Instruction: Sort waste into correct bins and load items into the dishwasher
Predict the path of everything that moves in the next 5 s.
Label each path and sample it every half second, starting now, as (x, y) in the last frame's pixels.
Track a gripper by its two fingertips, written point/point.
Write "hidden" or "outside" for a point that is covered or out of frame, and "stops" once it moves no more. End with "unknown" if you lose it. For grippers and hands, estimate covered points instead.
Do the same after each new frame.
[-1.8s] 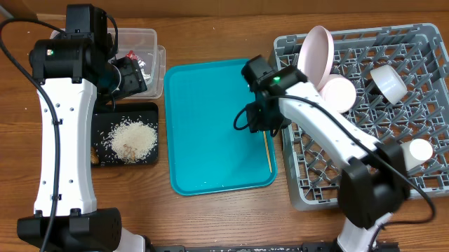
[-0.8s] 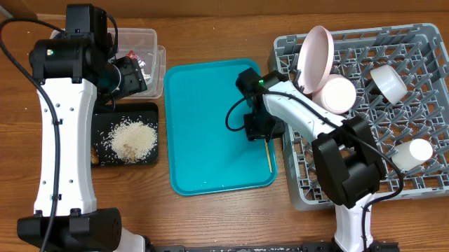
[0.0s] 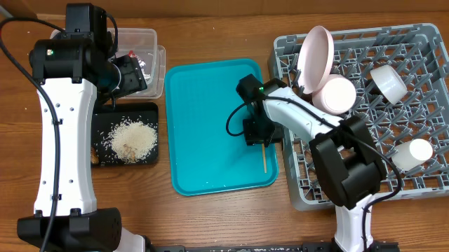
wooden chopstick: (262, 135) (258, 136) (260, 143) (270, 125) (298, 121) (303, 126) (302, 132) stops
robot's left gripper: (115, 94)/(141, 84) (115, 94)/(141, 83) (115, 94)/(142, 83) (114, 94)/(142, 83) (116, 94)/(144, 83) (120, 94)/(148, 84) (123, 100)/(151, 90) (154, 96)/(193, 98) (140, 125)/(180, 125) (125, 133)/(168, 131) (104, 168)/(150, 166)
robot's right gripper: (255, 145)/(269, 143) (260, 147)/(262, 147) (263, 155)/(263, 154) (287, 114)/(287, 114) (308, 133)/(308, 133) (303, 134)/(309, 134) (298, 132)/(308, 131) (280, 95)/(306, 97) (304, 115)/(334, 119) (317, 117)/(353, 120) (331, 138)/(372, 139)

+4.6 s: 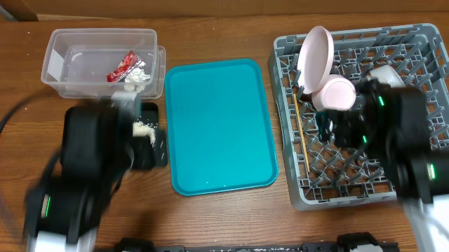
robot's left gripper: (119, 139)/(163, 138) (105, 174)/(150, 171) (105, 183)/(150, 180) (105, 183)/(150, 180) (105, 183)/(150, 180) (105, 183)/(150, 180) (105, 183)/(150, 180) (105, 183)/(150, 180) (105, 183)/(150, 180) (106, 184)/(150, 181) (119, 160)/(157, 155)
robot's right gripper: (320, 121)/(359, 123) (331, 139)/(372, 140) (331, 139)/(372, 140) (334, 151)/(375, 153) (328, 154)/(367, 152) (323, 141)/(361, 136) (322, 143)/(358, 141) stops

